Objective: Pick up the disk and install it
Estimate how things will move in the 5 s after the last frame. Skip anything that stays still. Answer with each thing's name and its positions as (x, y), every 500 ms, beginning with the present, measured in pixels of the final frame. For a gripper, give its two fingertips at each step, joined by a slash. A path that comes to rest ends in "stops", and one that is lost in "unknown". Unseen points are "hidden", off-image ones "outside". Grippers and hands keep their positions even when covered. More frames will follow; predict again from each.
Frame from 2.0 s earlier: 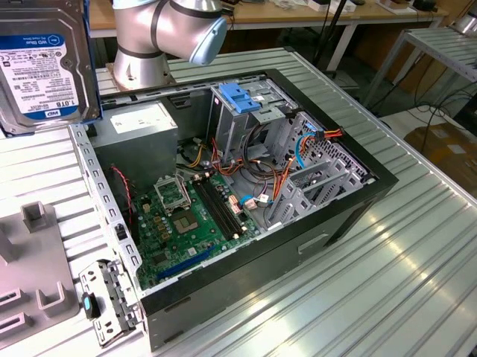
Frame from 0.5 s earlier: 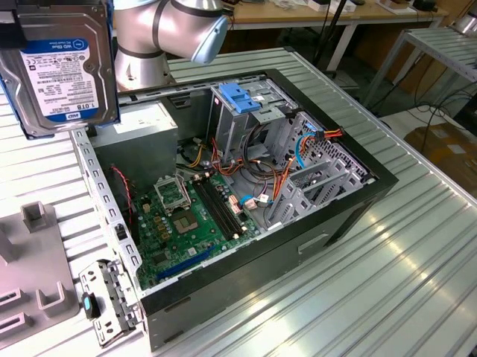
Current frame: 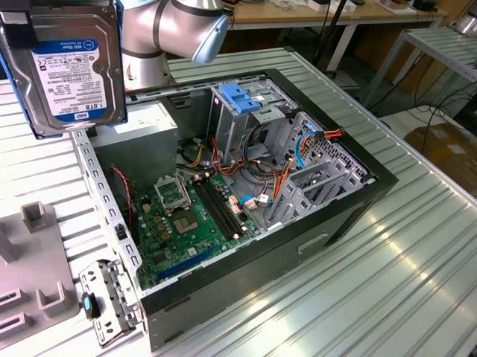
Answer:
hard disk in blue caddy: (70, 67) (76, 67) (82, 68) (86, 68) (90, 69) (96, 70) (102, 74) (109, 78) (117, 79) (130, 80) (150, 80)
gripper: (27, 37)/(32, 52) (36, 37)/(40, 52) (43, 37)/(48, 53) (48, 38)/(53, 53) (53, 38)/(59, 53) (62, 39)/(67, 54) (68, 43)/(75, 58) (75, 49)/(81, 64) (84, 50)/(91, 66) (99, 50)/(106, 65) (121, 49)/(129, 64)

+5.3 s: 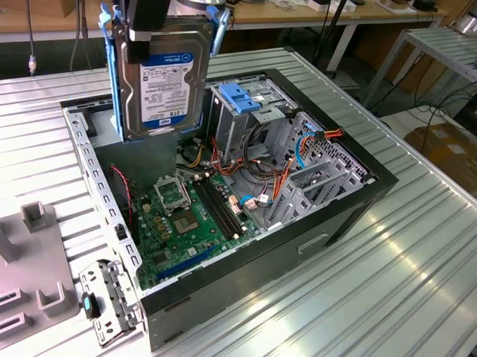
hard disk in blue caddy: (162, 80) (175, 78) (179, 79) (180, 79) (181, 80) (183, 83) (187, 89) (191, 94) (194, 97) (196, 99) (201, 101)
gripper: (134, 48)/(143, 63) (150, 48)/(159, 62) (153, 48)/(162, 61) (154, 48)/(163, 62) (154, 49)/(164, 63) (156, 51)/(166, 65) (160, 56)/(170, 71) (165, 62)/(175, 77) (167, 65)/(178, 80) (170, 67)/(180, 82) (175, 69)/(186, 85)

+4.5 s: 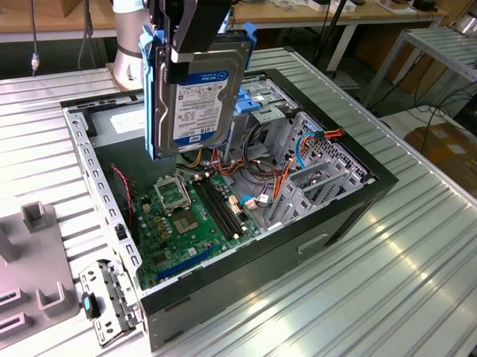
hard disk in blue caddy: (196, 99) (201, 101) (207, 102) (212, 102) (217, 103) (221, 105) (225, 107) (231, 111) (235, 115) (252, 113) (265, 112)
gripper: (170, 67)/(180, 82) (175, 69)/(186, 85) (182, 70)/(192, 85) (189, 69)/(200, 85) (195, 69)/(206, 84) (198, 71)/(210, 87) (203, 76)/(214, 91) (208, 81)/(220, 97) (214, 84)/(226, 101) (233, 83)/(246, 98) (252, 79)/(265, 94)

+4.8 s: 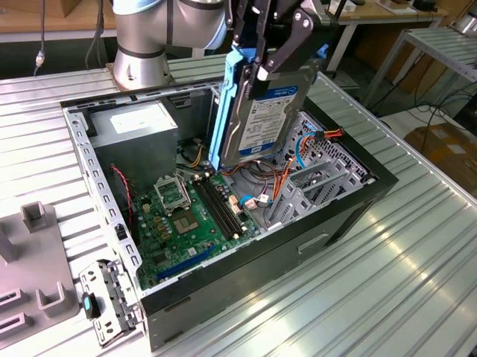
hard disk in blue caddy: (262, 112) (269, 113) (276, 115) (283, 117) (293, 118) (310, 124) (318, 127) (325, 128) (331, 126) (336, 127) (339, 128)
gripper: (245, 80)/(258, 96) (260, 79)/(274, 94) (264, 84)/(278, 99) (268, 88)/(281, 103) (275, 90)/(289, 105) (305, 99)/(319, 113) (311, 102)/(325, 117) (317, 101)/(331, 116) (326, 100)/(341, 114) (333, 100)/(347, 113) (334, 102)/(348, 116)

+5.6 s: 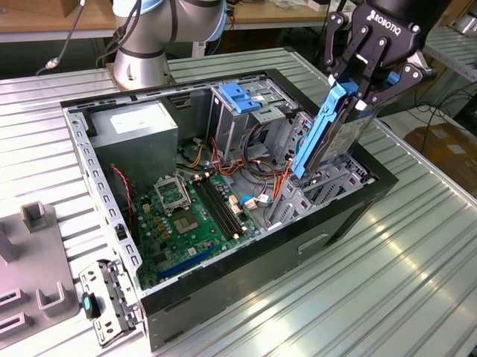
hard disk in blue caddy: (339, 129) (337, 133) (336, 136) (336, 137) (336, 138) (336, 140) (335, 142) (332, 144) (330, 148) (328, 151) (325, 155)
gripper: (333, 105)/(347, 118) (331, 110)/(345, 123) (331, 111)/(345, 124) (332, 112)/(346, 125) (332, 114)/(346, 127) (332, 116)/(346, 129) (331, 118)/(344, 131) (329, 122)/(342, 135) (327, 125)/(340, 138) (325, 129)/(338, 142) (323, 133)/(335, 146)

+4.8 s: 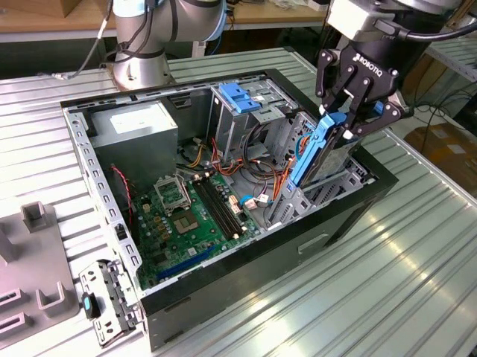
hard disk in blue caddy: (326, 153) (324, 158) (322, 161) (320, 163) (318, 167) (318, 168) (314, 174) (306, 188) (300, 196) stops
gripper: (324, 131)/(336, 144) (321, 135)/(333, 148) (319, 139)/(331, 152) (317, 142)/(329, 155) (315, 145)/(327, 158) (314, 148)/(325, 160) (314, 148)/(325, 161) (312, 146)/(327, 162) (313, 147)/(327, 162) (317, 154)/(321, 158) (319, 157)/(319, 158)

